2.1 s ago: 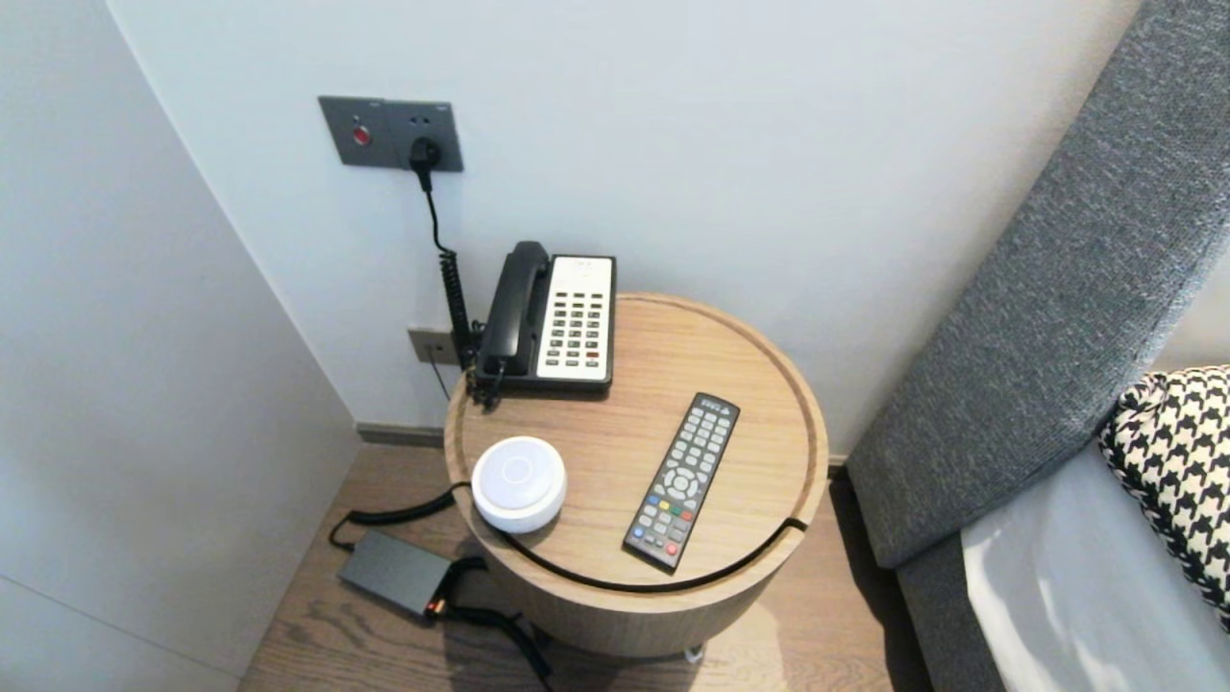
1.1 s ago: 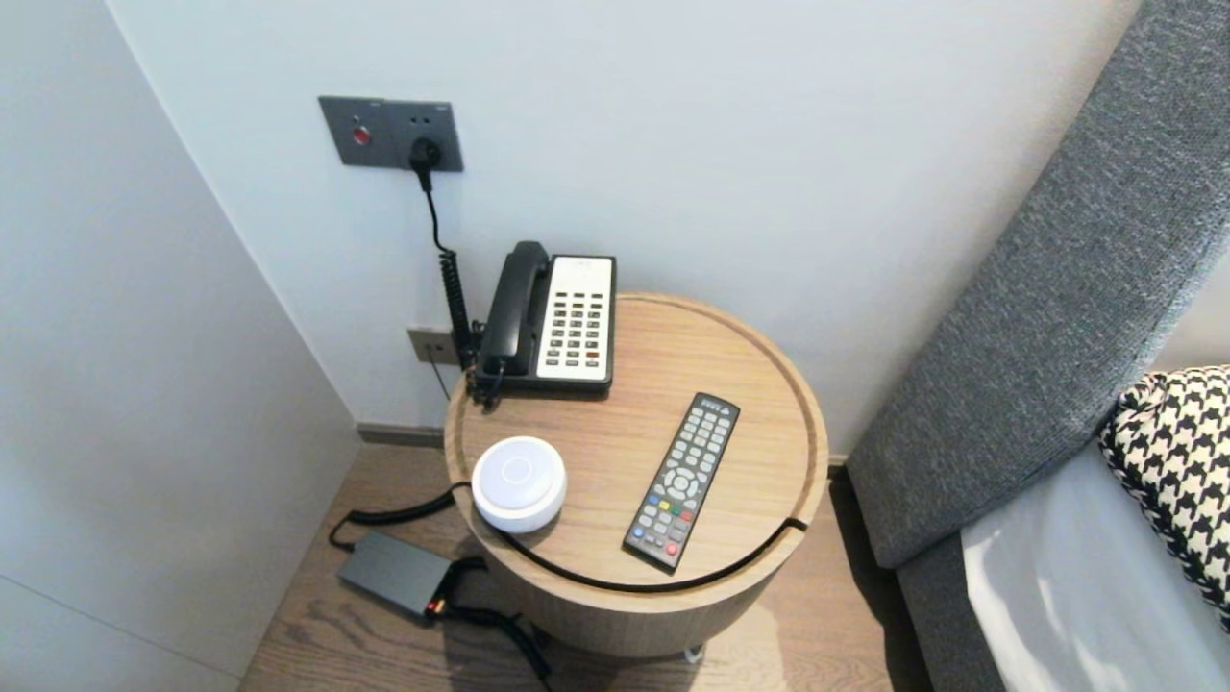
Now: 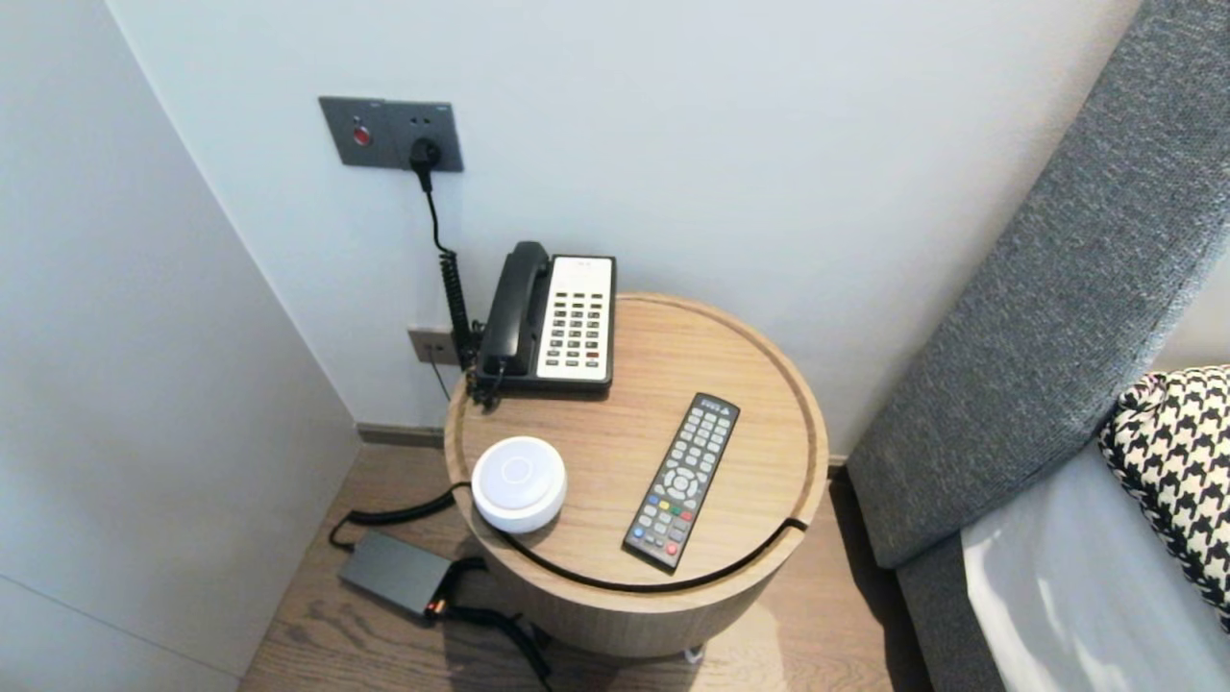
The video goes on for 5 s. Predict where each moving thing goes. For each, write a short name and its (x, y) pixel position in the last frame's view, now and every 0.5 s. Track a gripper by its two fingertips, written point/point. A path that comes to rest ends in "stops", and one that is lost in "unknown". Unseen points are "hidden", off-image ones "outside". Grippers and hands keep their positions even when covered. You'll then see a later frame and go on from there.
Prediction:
wooden drawer: (621, 548) (621, 548) (621, 548) (621, 548) (621, 548) (621, 548) (621, 548) (621, 548) (621, 551) (620, 564) (617, 586)
black robot gripper: outside outside outside (213, 464)/(215, 474) (383, 509)/(388, 518) (533, 551)/(540, 560) (589, 581)/(597, 588) (607, 593)/(615, 598) (613, 599)/(620, 605) (616, 624)/(624, 630) (615, 644)/(623, 650)

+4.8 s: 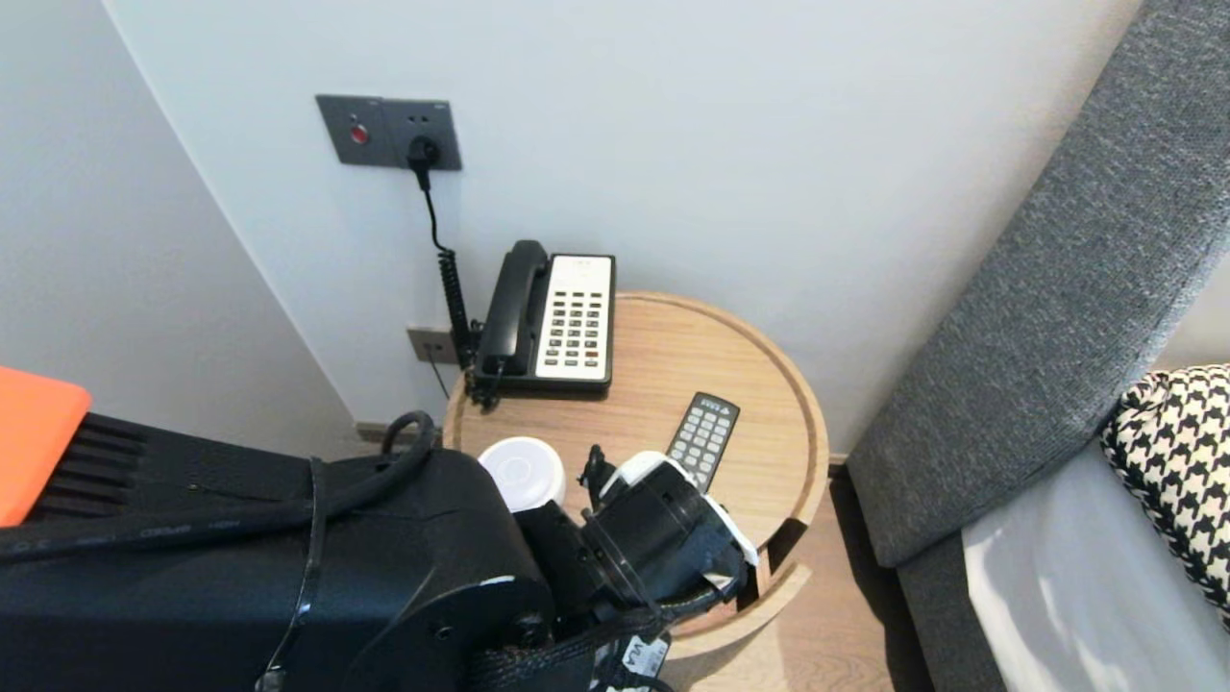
wooden drawer: (619, 575) (615, 604) (613, 625) (610, 646) (607, 667) stops
black robot gripper: (615, 644)/(623, 650) outside outside outside outside outside (544, 571)/(552, 579) (484, 424)/(493, 433) (475, 440)/(505, 461) (471, 438)/(553, 471) (479, 442)/(576, 474)

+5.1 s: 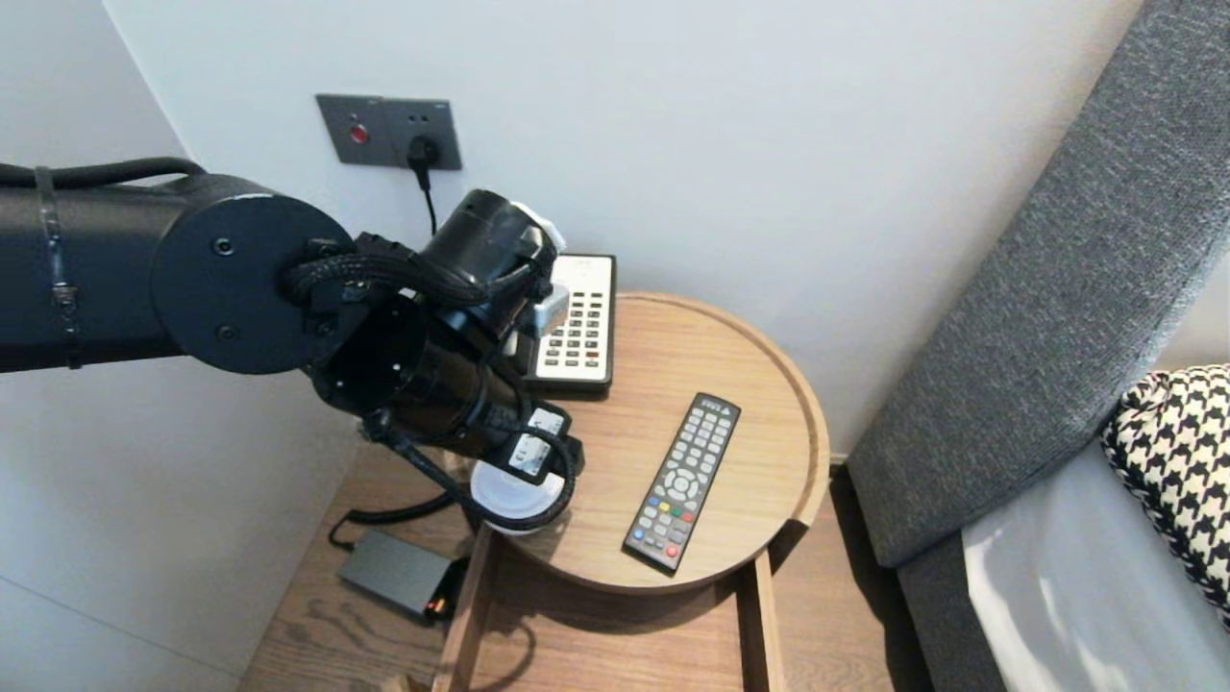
round white device: (519, 482) (519, 482) (519, 482) (519, 482) (519, 483) (518, 486) (513, 497) (502, 584) (504, 658) (517, 678) (533, 683)
black robot gripper: (480, 442)/(578, 475) (478, 451)/(578, 482) (475, 464)/(575, 496) (473, 473)/(573, 506) (475, 473)/(568, 507) (475, 476)/(562, 511) (467, 483)/(566, 528) (455, 572)/(553, 634) outside outside outside

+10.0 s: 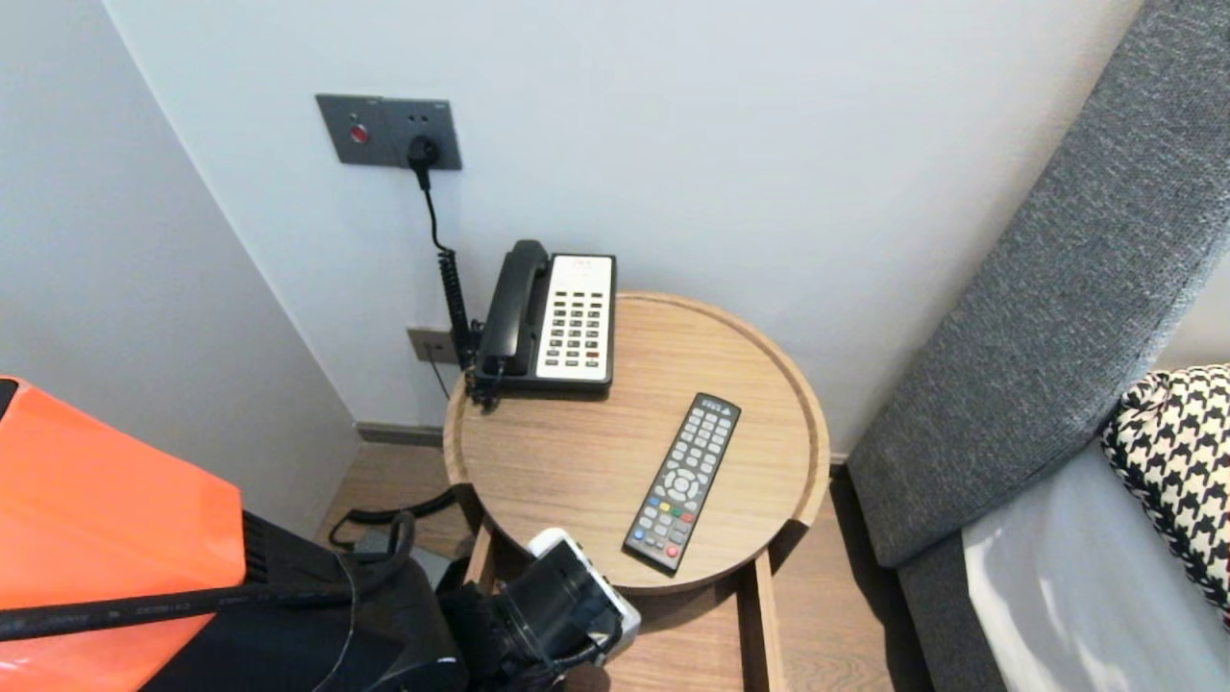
black robot gripper: outside outside (523, 596)/(617, 684) (500, 484)/(588, 549) (536, 421)/(616, 478) (603, 417)/(685, 465) (641, 442)/(727, 489) (645, 459)/(732, 503) (644, 459)/(733, 499) (645, 461)/(732, 498) (651, 471)/(719, 498)

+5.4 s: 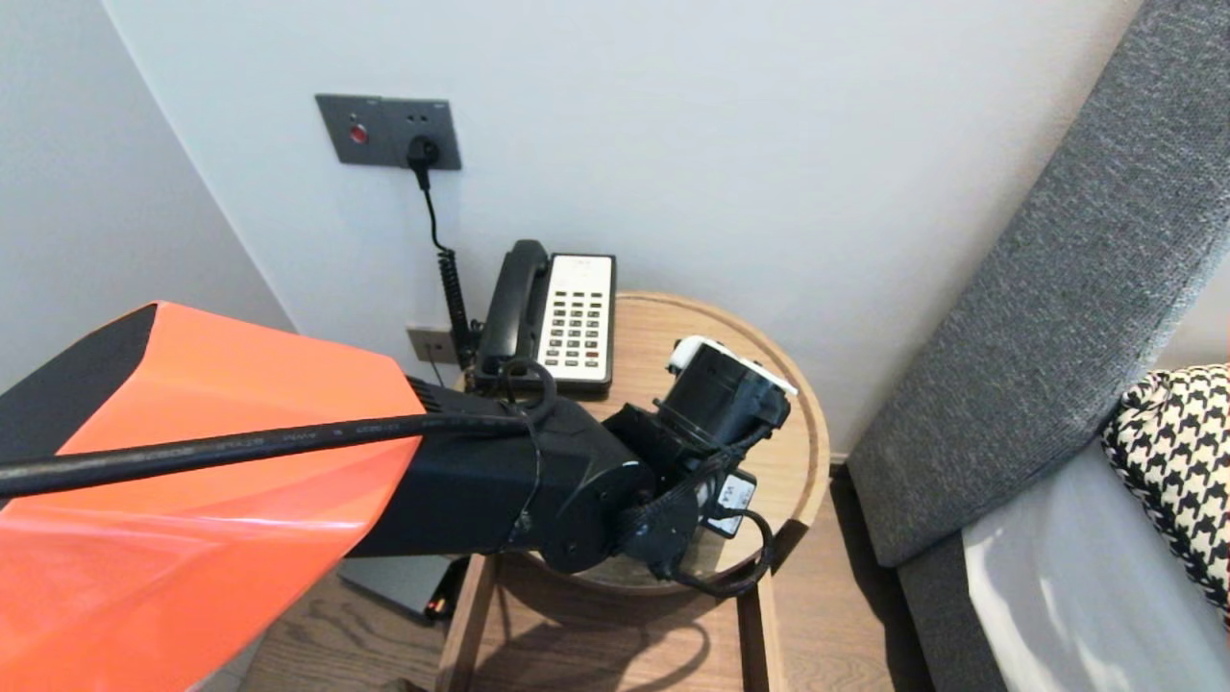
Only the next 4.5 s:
black remote control: (682, 482) (675, 468) (649, 476) (610, 566) (613, 617) (626, 655) (639, 688) (646, 689) (653, 690) (657, 690)
black robot gripper: (655, 479)/(709, 498) (648, 464)/(703, 486) (619, 469)/(676, 497) (579, 554)/(636, 597) outside outside outside outside outside outside

